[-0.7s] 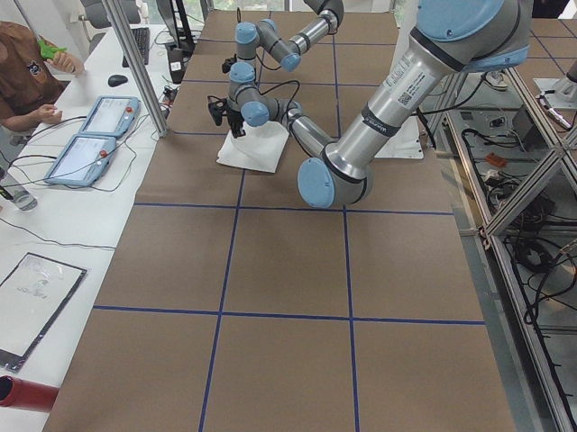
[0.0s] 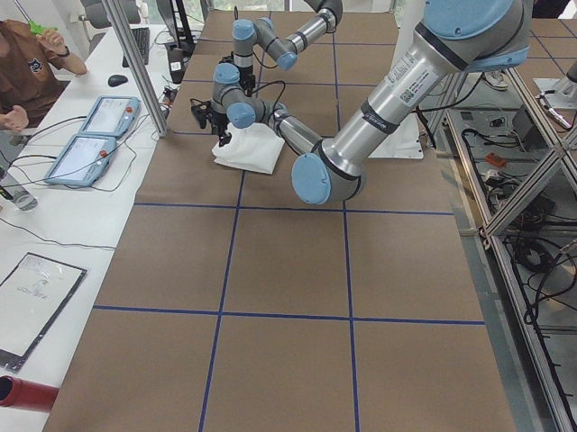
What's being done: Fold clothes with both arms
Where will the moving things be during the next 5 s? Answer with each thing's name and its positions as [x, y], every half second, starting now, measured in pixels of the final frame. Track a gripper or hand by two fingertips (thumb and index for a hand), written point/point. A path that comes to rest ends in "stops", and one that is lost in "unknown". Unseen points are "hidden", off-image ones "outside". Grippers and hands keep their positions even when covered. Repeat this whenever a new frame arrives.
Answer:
hand on the left: [15, 106]/[26, 114] outside outside outside [15, 37]/[24, 43] outside outside outside outside [2, 72]/[8, 77] [3, 69]/[9, 77]
hand on the right: [46, 30]/[38, 34] [40, 25]/[31, 29] [34, 29]/[26, 34] [28, 39]/[21, 45] [23, 51]/[18, 59] [25, 77]/[23, 90] [44, 102]/[45, 113] stops
robot's left gripper: [221, 146]/[216, 136] [216, 159]/[209, 142] [218, 182]/[219, 162] [209, 233]/[218, 211] [212, 287]/[229, 263] [223, 304]/[239, 276] [237, 321]/[249, 291] [251, 321]/[260, 290] [254, 323]/[263, 292] stops
robot's right gripper: [241, 108]/[249, 101] [238, 106]/[246, 97] [229, 75]/[232, 66] [244, 38]/[243, 31] [271, 22]/[268, 15] [280, 11]/[277, 4] [285, 9]/[284, 1] [289, 7]/[290, 1] stops

